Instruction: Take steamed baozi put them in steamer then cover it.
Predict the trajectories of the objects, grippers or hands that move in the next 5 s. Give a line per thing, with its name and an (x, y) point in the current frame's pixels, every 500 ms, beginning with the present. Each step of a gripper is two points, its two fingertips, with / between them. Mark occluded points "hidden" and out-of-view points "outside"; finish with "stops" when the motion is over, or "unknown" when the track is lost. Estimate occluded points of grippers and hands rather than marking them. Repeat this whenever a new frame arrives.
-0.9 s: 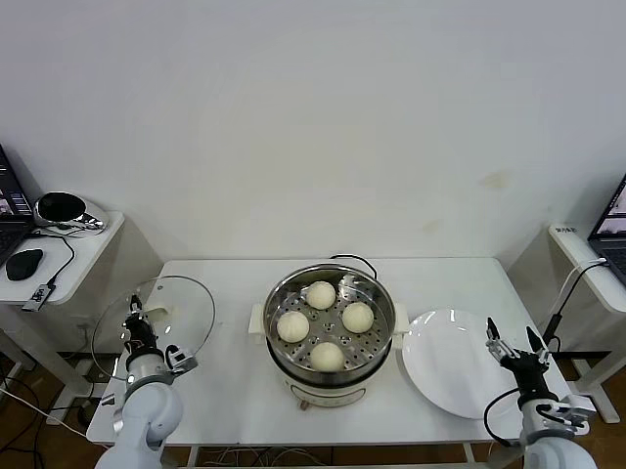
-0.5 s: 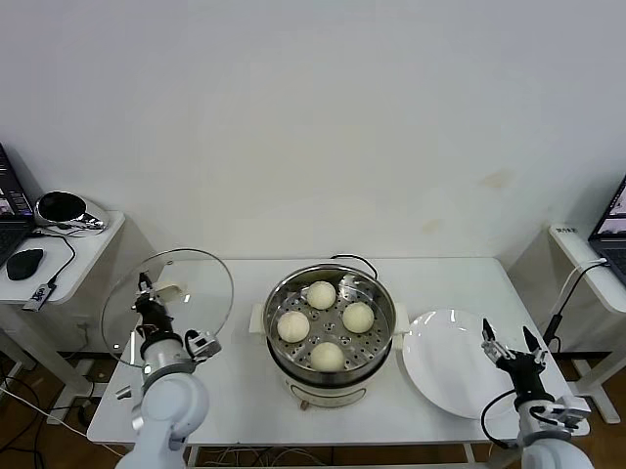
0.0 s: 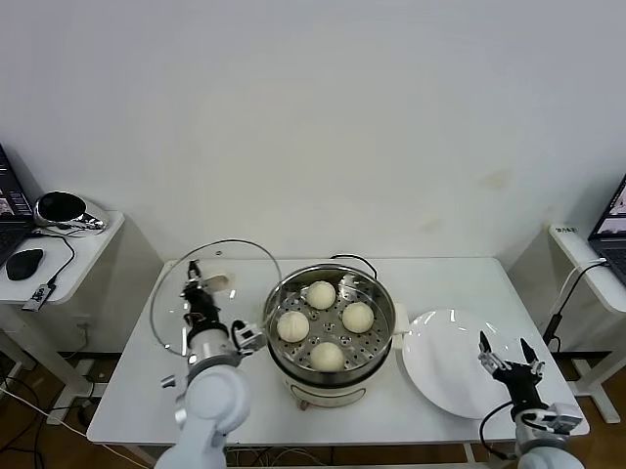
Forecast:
glass lid with cream handle: (216, 298) (280, 291) (322, 296) (324, 303) (327, 309) (330, 316) stops
robot's left gripper: (194, 259)/(196, 261) (262, 250)/(263, 252) (312, 256)/(312, 258) (323, 264)/(323, 267) (323, 274)/(323, 277) (325, 276)/(325, 279) (326, 276)/(326, 280) (326, 270)/(329, 292) (330, 268)/(336, 300) (314, 271)/(327, 303) (220, 268)/(259, 291)
robot's right gripper: (521, 339)/(483, 331) (516, 344)/(480, 337) (515, 345)/(479, 337) (515, 346)/(478, 338) (513, 347)/(476, 340) (513, 347)/(476, 340) (513, 347)/(477, 340) (513, 348)/(476, 340) (515, 349)/(478, 341) (511, 350)/(474, 343) (485, 366)/(448, 364)

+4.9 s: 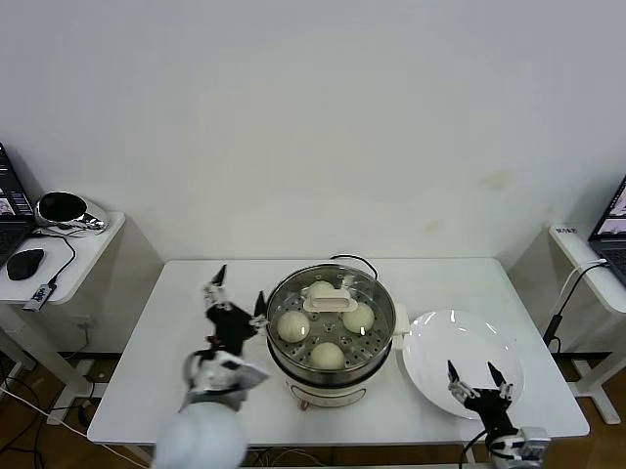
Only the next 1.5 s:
robot's left gripper: (235, 262)/(271, 288) (199, 330)/(241, 343) (188, 374)/(230, 382) (186, 382)/(229, 389)
robot's right gripper: (490, 362)/(453, 359) (479, 372)/(441, 373) (476, 368)/(437, 372) (476, 367)/(437, 373)

